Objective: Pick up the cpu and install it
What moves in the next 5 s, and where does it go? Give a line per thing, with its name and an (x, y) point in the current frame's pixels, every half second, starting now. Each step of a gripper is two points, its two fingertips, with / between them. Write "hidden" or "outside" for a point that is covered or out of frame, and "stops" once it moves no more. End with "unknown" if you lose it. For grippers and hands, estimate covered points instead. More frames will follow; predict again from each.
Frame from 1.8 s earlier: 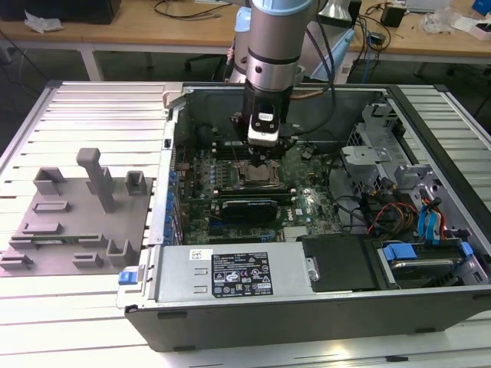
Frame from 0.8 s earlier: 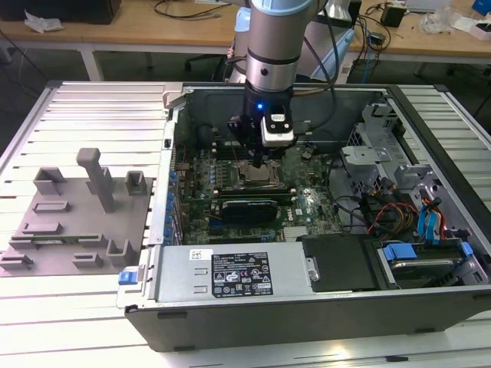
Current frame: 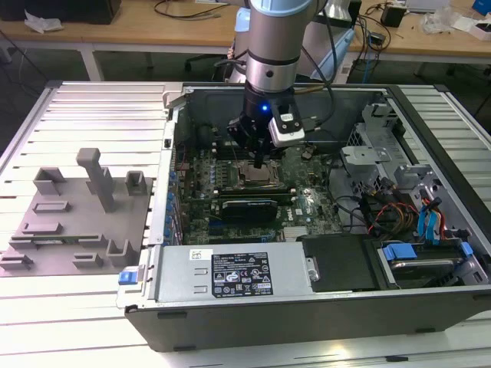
gripper: (258, 167)/(258, 167) (258, 167)/(258, 167) (258, 168)/(258, 168) (259, 168)/(258, 168) (259, 169)/(259, 169) (256, 170)/(256, 170) (248, 171)/(248, 171) (247, 173)/(247, 173) stops

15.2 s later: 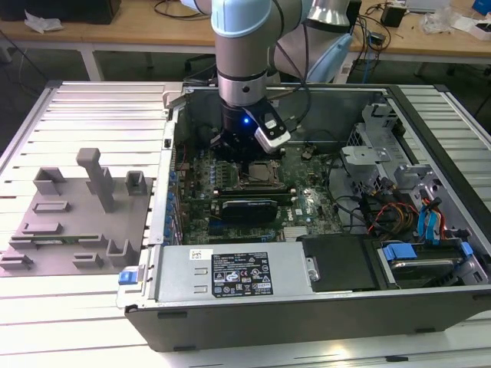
gripper: (244, 174)/(244, 174) (244, 174)/(243, 174) (244, 172)/(244, 172) (244, 169)/(244, 169) (244, 165)/(244, 165) (256, 165)/(255, 165) (259, 165)/(259, 165) (260, 160)/(260, 160) stops

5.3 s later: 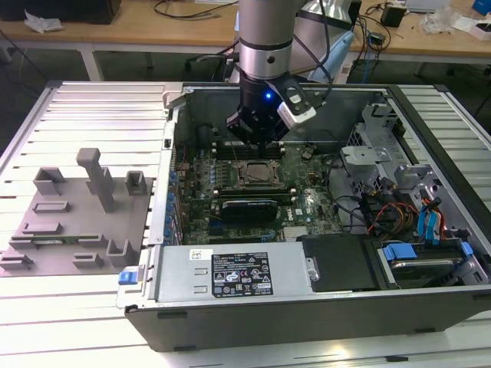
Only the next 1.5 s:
gripper: (260, 158)/(260, 158) (257, 158)/(257, 158) (244, 158)/(243, 158) (237, 158)/(236, 158)

